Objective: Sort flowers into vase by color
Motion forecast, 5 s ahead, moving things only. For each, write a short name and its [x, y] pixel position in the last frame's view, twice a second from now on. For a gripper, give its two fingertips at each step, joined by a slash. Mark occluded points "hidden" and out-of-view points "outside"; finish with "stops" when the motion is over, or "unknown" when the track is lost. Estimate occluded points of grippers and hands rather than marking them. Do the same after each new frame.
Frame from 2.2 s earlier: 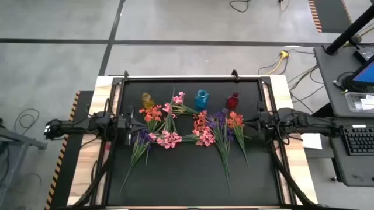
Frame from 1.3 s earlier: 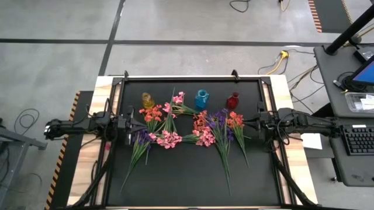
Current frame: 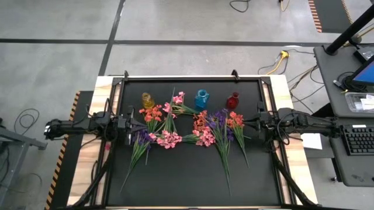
left gripper: [147, 125]/[147, 127] [147, 125]/[147, 127] [147, 125]/[147, 127] [147, 125]/[147, 127] [147, 125]/[147, 127] [147, 125]/[147, 127] [147, 125]/[147, 127] [145, 123]/[145, 125] [135, 114]/[135, 116] [139, 112]/[139, 114] [156, 117]/[156, 119]
right gripper: [243, 121]/[243, 122] [243, 121]/[243, 122] [243, 121]/[243, 122] [243, 121]/[243, 122] [243, 121]/[243, 122] [243, 121]/[243, 122] [243, 121]/[243, 122] [243, 121]/[243, 122] [243, 120]/[243, 122] [243, 120]/[243, 122] [244, 111]/[244, 113]

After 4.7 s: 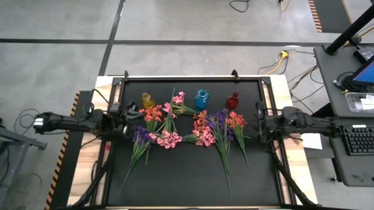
purple flower bunch: [138, 149] [138, 149] [138, 149] [138, 149] [138, 149] [139, 149] [142, 147] [154, 134] [151, 118] [169, 105] [159, 79]
pink flower bunch: [168, 127] [168, 127] [168, 127] [168, 127] [168, 127] [168, 127] [168, 127] [170, 131] [174, 144] [168, 146] [168, 146]
left gripper: [145, 113]/[145, 115] [163, 121]/[163, 123] [153, 139]/[148, 144] [145, 152]/[135, 158] [142, 155]/[133, 161] [138, 158]/[136, 160] [138, 156]/[136, 158] [147, 148]/[145, 150] [143, 130]/[142, 132] [163, 113]/[163, 115] [160, 88]/[161, 91]
right gripper: [243, 120]/[243, 122] [244, 104]/[244, 106] [236, 102]/[236, 104] [228, 102]/[228, 104] [226, 104]/[226, 106] [225, 105]/[225, 107] [225, 106]/[225, 107] [225, 106]/[225, 107] [225, 107]/[225, 109] stops

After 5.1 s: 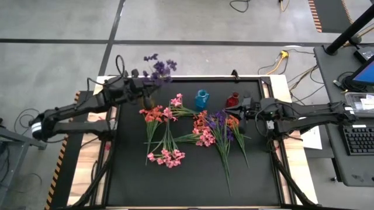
purple flower bunch: [157, 76] [150, 76] [149, 75] [142, 65] [139, 63] [137, 63] [140, 63] [143, 68] [145, 75] [151, 76] [151, 76]
left gripper: [160, 85]/[161, 88] [156, 87]/[157, 89] [156, 86]/[157, 88] [148, 75]/[149, 76] [145, 73]/[145, 74] [142, 73]/[142, 75] [143, 74]/[144, 76] [144, 78]/[145, 82] [142, 83]/[145, 91] [127, 85]/[135, 100] [143, 110]/[144, 125]
right gripper: [224, 109]/[224, 111] [220, 111]/[220, 113] [217, 111]/[217, 113] [215, 110]/[215, 112] [214, 110]/[214, 112] [214, 111]/[214, 112] [213, 111]/[213, 113] [213, 111]/[213, 113] [213, 111]/[213, 113] [210, 116]/[210, 117] [207, 122]/[207, 124]

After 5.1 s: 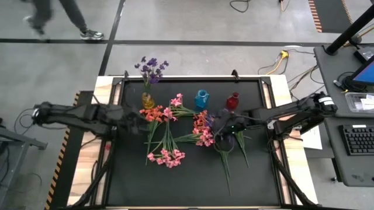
pink flower bunch: [192, 138] [192, 138] [192, 138] [192, 138] [191, 134] [190, 128] [188, 124] [198, 121] [196, 116] [202, 100] [215, 66]
pink flower bunch: [168, 146] [168, 146] [168, 146] [167, 146] [161, 144] [153, 142] [147, 141] stops
left gripper: [146, 115]/[146, 130] [169, 129]/[164, 143] [186, 134]/[182, 146] [186, 137]/[185, 142] [178, 136]/[178, 139] [179, 133]/[178, 135] [187, 128]/[187, 131] [197, 126]/[197, 130] [193, 122]/[194, 132] [181, 123]/[182, 134] [178, 124]/[179, 134]
right gripper: [207, 124]/[207, 125] [210, 126]/[210, 127] [214, 128]/[214, 130] [214, 128]/[214, 130] [220, 131]/[220, 133] [216, 130]/[216, 134] [203, 123]/[203, 131] [196, 122]/[196, 132] [195, 124]/[195, 127] [200, 110]/[200, 112] [208, 79]/[208, 81]

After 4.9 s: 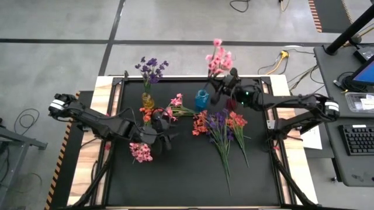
pink flower bunch: [217, 66] [212, 67] [213, 70] [214, 68] [213, 74] [215, 72] [215, 72] [216, 71] [215, 73] [214, 79] [212, 84]
right gripper: [209, 79]/[209, 81] [206, 80]/[205, 82] [206, 82]/[205, 83] [206, 80]/[206, 82] [203, 86]/[203, 88] [205, 85]/[205, 86] [206, 84]/[205, 86] [206, 83]/[205, 85] [207, 83]/[205, 86] [207, 84]/[204, 89] [208, 84]/[203, 92]

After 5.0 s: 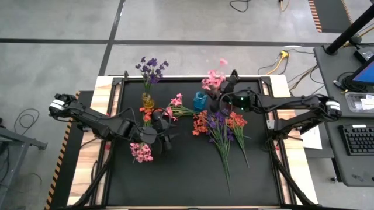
orange flower bunch: [238, 132] [238, 132] [238, 132] [238, 132] [238, 132] [237, 132] [238, 132] [239, 126] [241, 110] [251, 81] [251, 72]
left gripper: [177, 124]/[178, 135] [168, 129]/[167, 141] [163, 132]/[160, 145] stops
right gripper: [208, 84]/[203, 92] [214, 88]/[210, 98] [217, 99]/[215, 111] [219, 117]/[221, 129] [227, 129]/[231, 140] [233, 137]/[238, 145] [238, 139]/[240, 144] [241, 136]/[242, 138] [243, 124]/[244, 127] [245, 94]/[244, 96] [243, 83]/[243, 86]

